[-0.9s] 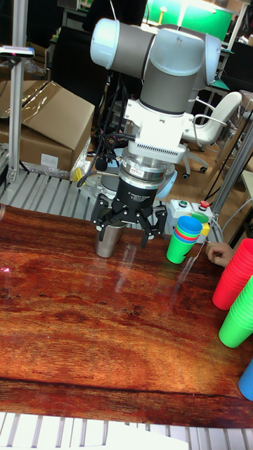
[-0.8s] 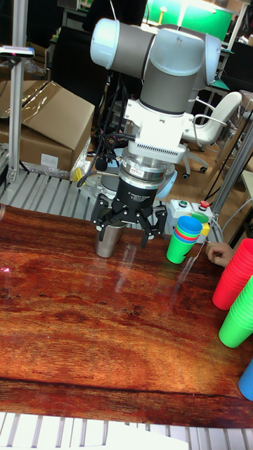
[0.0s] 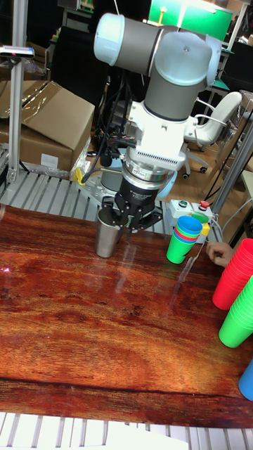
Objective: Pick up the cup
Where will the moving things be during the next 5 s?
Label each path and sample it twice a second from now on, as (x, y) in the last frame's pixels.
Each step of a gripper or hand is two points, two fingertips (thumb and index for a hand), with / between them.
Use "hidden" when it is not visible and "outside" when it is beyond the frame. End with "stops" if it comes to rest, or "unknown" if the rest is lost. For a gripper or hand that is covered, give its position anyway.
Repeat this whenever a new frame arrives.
stainless steel cup: (110, 233) (110, 233) (110, 233) (110, 233) (111, 241) (115, 281) (116, 297) (117, 299) stops
black two-finger gripper: (119, 238)/(128, 240) (118, 235)/(121, 236) (111, 233)/(114, 233) (102, 231)/(105, 232) (94, 228)/(97, 229) (92, 230)/(95, 231) (93, 232)/(96, 233) (96, 234)/(99, 234) (97, 238)/(102, 239) (92, 252)/(105, 251) (94, 270)/(111, 265)
human hand: (215, 259)/(210, 259) (215, 259)/(210, 259) (216, 259)/(211, 260) (188, 244)/(175, 237) (150, 241)/(130, 226) (143, 267)/(131, 262) (160, 273)/(153, 274) (192, 267)/(188, 269) (218, 263)/(215, 265) stops

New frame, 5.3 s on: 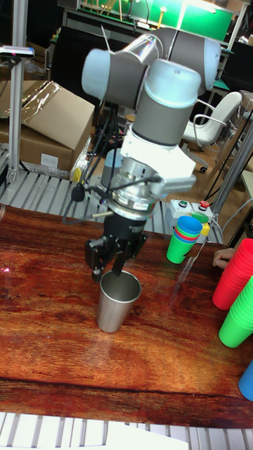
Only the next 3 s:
stainless steel cup: (117, 300) (117, 300) (117, 300) (121, 299) (128, 268) (137, 229) (147, 216)
black two-finger gripper: (97, 281)/(116, 274) (99, 293)/(118, 286) (103, 303)/(118, 297) (111, 300)/(115, 299) (118, 266)/(121, 265) (126, 225)/(129, 224) (135, 213)/(138, 212)

